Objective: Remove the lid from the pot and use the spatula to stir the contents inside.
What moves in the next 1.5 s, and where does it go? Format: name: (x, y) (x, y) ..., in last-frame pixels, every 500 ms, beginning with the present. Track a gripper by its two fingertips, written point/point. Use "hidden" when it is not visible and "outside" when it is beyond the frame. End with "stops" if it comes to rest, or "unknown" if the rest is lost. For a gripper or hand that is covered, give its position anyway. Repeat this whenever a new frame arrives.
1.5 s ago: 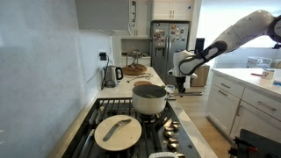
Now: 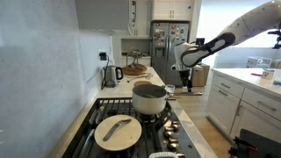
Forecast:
gripper: (185, 87)/(189, 92) (192, 78)/(197, 83) (205, 70)/(211, 76) (207, 70)/(214, 76)

